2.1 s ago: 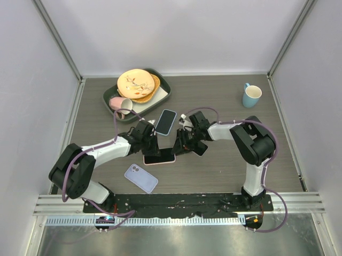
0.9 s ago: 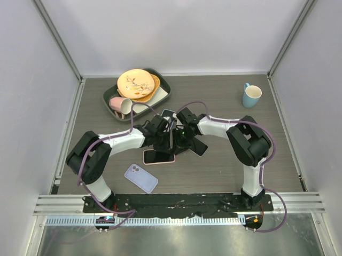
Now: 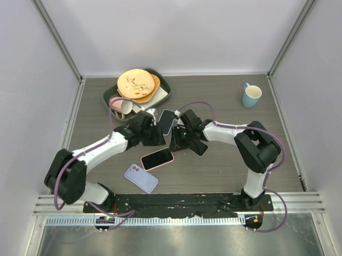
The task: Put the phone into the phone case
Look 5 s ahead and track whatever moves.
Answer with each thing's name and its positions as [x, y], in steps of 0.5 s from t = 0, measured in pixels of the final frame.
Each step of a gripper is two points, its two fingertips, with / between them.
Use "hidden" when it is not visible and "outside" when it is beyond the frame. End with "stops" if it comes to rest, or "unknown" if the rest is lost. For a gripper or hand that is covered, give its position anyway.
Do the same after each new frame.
phone in pink case: [157, 159] [157, 159] [157, 159] [156, 157] [154, 152] [152, 147] [152, 143] stops
robot's left gripper: [157, 143]/[165, 143] [140, 150]/[149, 147] [141, 161]/[147, 159] [142, 163]/[146, 162] [143, 162]/[147, 161] [140, 157]/[146, 155] [136, 136]/[145, 132] [127, 131]/[138, 126] [118, 127]/[130, 123] stops
robot's right gripper: [169, 150]/[173, 150] [171, 145]/[178, 146] [171, 154]/[176, 155] [170, 155]/[171, 156] [163, 141]/[164, 141] [160, 135]/[162, 136] [159, 138]/[167, 139] [155, 159]/[164, 156] [153, 175]/[159, 170] [156, 180]/[159, 177] [157, 177]/[157, 177]

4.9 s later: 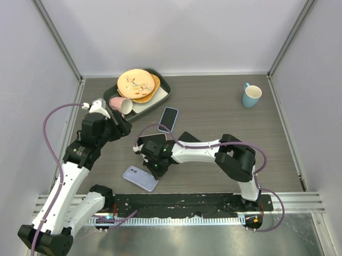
lavender phone case: [141, 179] [151, 172] [162, 165] [168, 162] [170, 161] [175, 162] [177, 164] stops
robot's left gripper: [118, 129]/[131, 124] [123, 133]/[134, 130] [136, 141]/[143, 139] [151, 156]/[158, 155] [156, 156]/[156, 156] [162, 161]/[162, 161] [151, 150]/[165, 150] [163, 136]/[176, 135] [173, 132]/[184, 130] [176, 134]/[186, 132] [180, 137]/[186, 135]
robot's right gripper: [157, 178]/[157, 178] [173, 165]/[173, 165] [175, 163]/[183, 152] [186, 145]/[197, 141] [185, 145]/[196, 142] [189, 144]/[199, 142] [191, 140]/[201, 140] [200, 142]/[210, 145] [203, 150]/[212, 155] [200, 149]/[207, 154] [198, 146]/[204, 151]

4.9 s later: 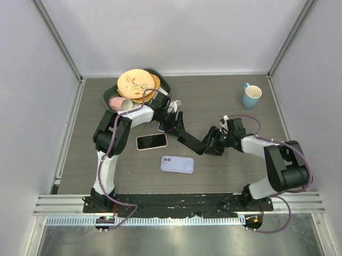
black phone: [192, 143] [191, 143] [192, 141] [183, 134] [174, 127] [168, 124] [166, 124] [163, 124] [166, 133] [184, 138] [188, 150]
robot's left gripper: [180, 136]/[187, 135] [180, 137]/[185, 135] [189, 141]/[190, 140] [186, 140]/[187, 140] [174, 125]/[175, 125] [161, 127]/[162, 126] [161, 127]/[161, 126] [160, 127]/[160, 125] [148, 130]/[157, 126] [136, 144]/[148, 141] [150, 149]/[164, 149]
robot's right gripper: [198, 146]/[205, 152] [198, 146]/[204, 151] [198, 145]/[204, 150] [198, 142]/[205, 147] [196, 132]/[203, 135] [179, 129]/[184, 130] [174, 127]/[175, 128] [173, 126]/[173, 126] [175, 134]/[175, 134] [191, 140]/[191, 141] [197, 151]/[198, 151]

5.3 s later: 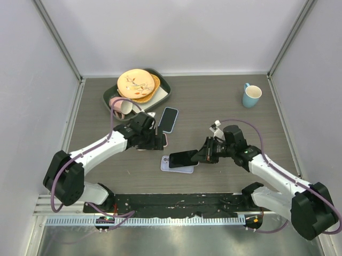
black phone: [184, 159] [179, 159] [178, 157] [178, 160] [176, 161] [173, 161] stops
robot's left gripper: [150, 148]/[163, 148] [148, 149]/[162, 150] [149, 150]/[162, 150] [149, 149]/[162, 150] [149, 149]/[162, 150] [152, 149]/[161, 150] [167, 154]/[167, 154] [174, 161]/[174, 161] [176, 159]/[176, 159] stops
robot's right gripper: [192, 159]/[193, 160] [186, 160]/[187, 160] [185, 158]/[186, 159] [185, 163]/[186, 163] [185, 163]/[185, 163] [181, 162]/[182, 162] [180, 162]/[181, 163] [180, 163]/[183, 164] [178, 162]/[187, 163] [188, 161]/[198, 161] [193, 162]/[202, 162]

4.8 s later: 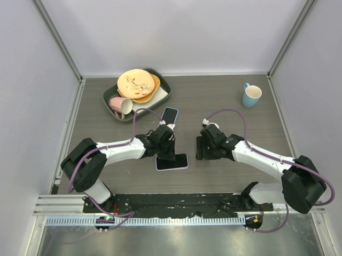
robot's right gripper: [197, 158]/[207, 157] [184, 165]/[189, 166] [185, 166]/[188, 166] [185, 167]/[189, 166] [189, 157]/[194, 158] [185, 156]/[187, 157] [185, 157]/[187, 158] [186, 159]/[187, 159] [186, 156]/[187, 156] [186, 156]/[194, 156] [182, 164]/[184, 164]

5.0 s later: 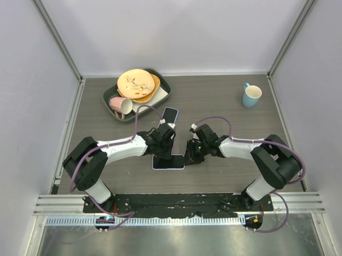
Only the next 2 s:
robot's left gripper: [170, 158]/[170, 158] [170, 157]/[170, 157] [169, 152]/[171, 153] [156, 132]/[169, 133] [146, 134]/[159, 129]
robot's right gripper: [182, 164]/[184, 164] [181, 163]/[183, 162] [184, 146]/[190, 147] [196, 130]/[202, 136] [200, 129]/[209, 134]

